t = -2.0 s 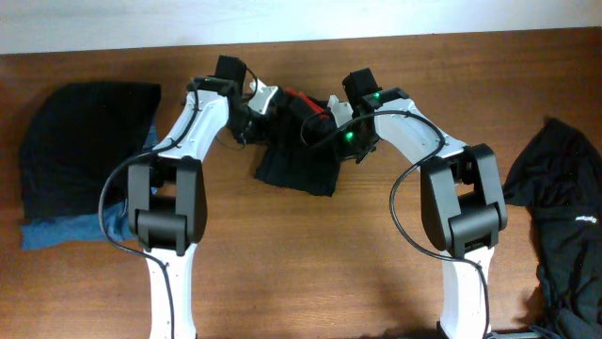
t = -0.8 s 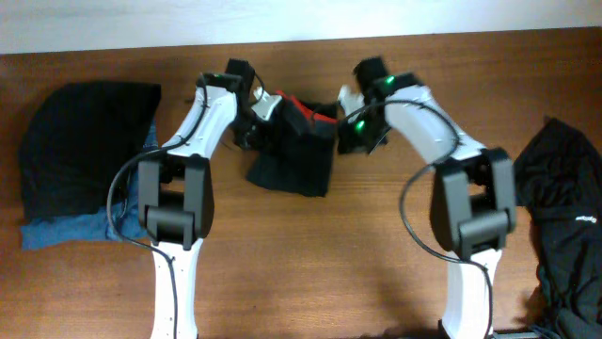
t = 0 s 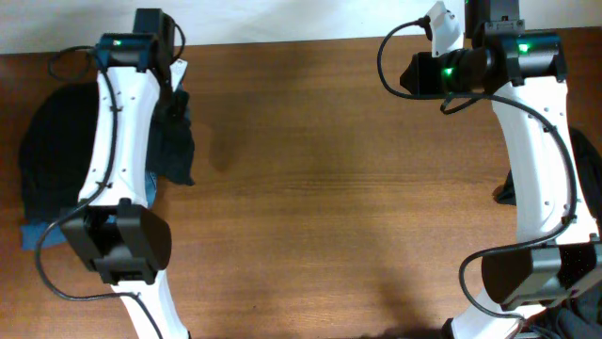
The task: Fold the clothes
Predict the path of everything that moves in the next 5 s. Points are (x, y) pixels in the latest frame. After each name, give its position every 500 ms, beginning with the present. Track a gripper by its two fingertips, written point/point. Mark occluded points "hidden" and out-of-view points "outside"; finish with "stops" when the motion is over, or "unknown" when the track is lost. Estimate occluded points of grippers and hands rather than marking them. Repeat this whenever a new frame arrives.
black shorts with red-trimmed waistband: (165, 137) (131, 134) (78, 147) (56, 155) (54, 160) (54, 162) (55, 164) (56, 164) (55, 166) stops
robot's left gripper: (156, 123)/(158, 123) (115, 124)/(118, 125) (56, 147)/(59, 146) (26, 158)/(67, 151) (0, 163)/(57, 150) (5, 158)/(56, 137) (28, 120)/(52, 108) (50, 103)/(55, 101) (66, 120)/(69, 118) (73, 126)/(79, 123) (68, 117)/(79, 110)

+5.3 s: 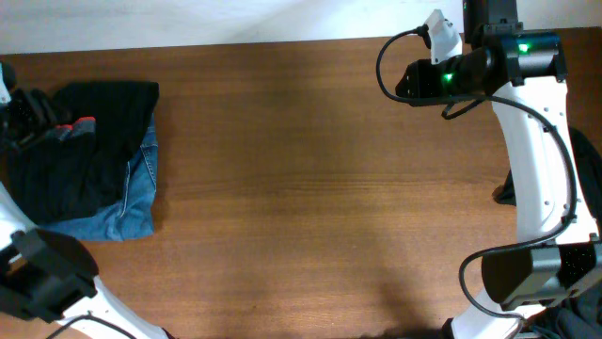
robot's left gripper: (47, 135)/(71, 118) (40, 173)/(68, 151) (29, 212)/(59, 183) (57, 209)/(78, 187) (70, 228)/(90, 205) (19, 238)/(50, 204) (29, 241)/(50, 208) (45, 231)/(62, 202) (65, 217)/(65, 216) (52, 235)/(57, 217) (37, 209)/(42, 193)
robot's right gripper: (398, 91)/(413, 90) (397, 91)/(414, 90) (396, 95)/(416, 94) (398, 97)/(418, 96) stops

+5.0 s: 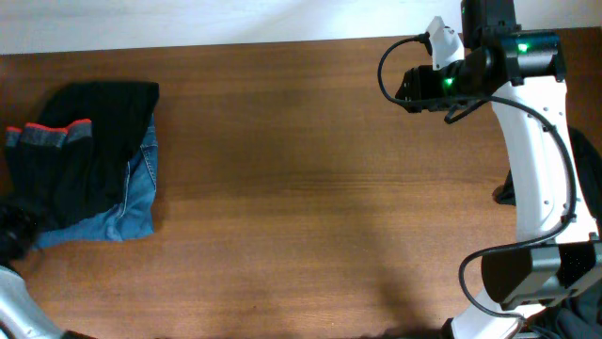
robot's left gripper: (37, 209)/(42, 193) (2, 153)/(7, 147) (36, 162)/(44, 151) (47, 151)/(57, 139) (38, 141)/(66, 114) (80, 124)/(127, 107) (126, 113)/(180, 113) (118, 129)/(175, 129) (125, 161)/(181, 162) (113, 173)/(171, 171) (117, 175)/(173, 172)
robot's right gripper: (398, 99)/(423, 98) (398, 100)/(423, 99) (398, 100)/(423, 99) (398, 103)/(423, 101) (389, 102)/(432, 101) (388, 77)/(433, 72) (401, 62)/(448, 54) (437, 79)/(490, 76) (444, 122)/(500, 122) (444, 171)/(499, 170) (435, 170)/(488, 170)

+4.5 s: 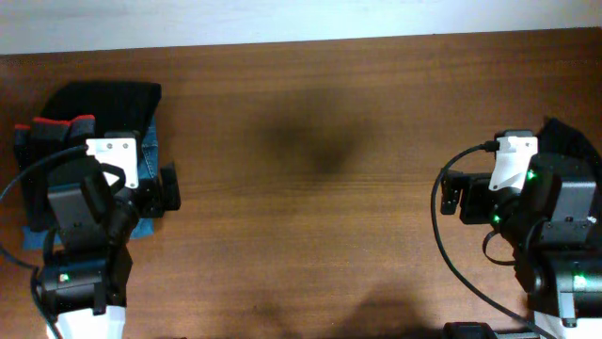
robot's left gripper: (113, 173)/(171, 171) (117, 175)/(173, 172) (117, 175)/(174, 172) (117, 175)/(174, 173) (118, 175)/(174, 173) (118, 175)/(174, 173) (118, 175)/(174, 173) (118, 175)/(174, 173) (118, 175)/(174, 173) (118, 175)/(174, 173) (127, 205)/(182, 203)
robot's right gripper: (444, 171)/(499, 170) (435, 170)/(488, 170) (423, 185)/(471, 186) (447, 182)/(504, 177) (445, 208)/(503, 205) (440, 199)/(496, 195) (428, 202)/(480, 197) stops

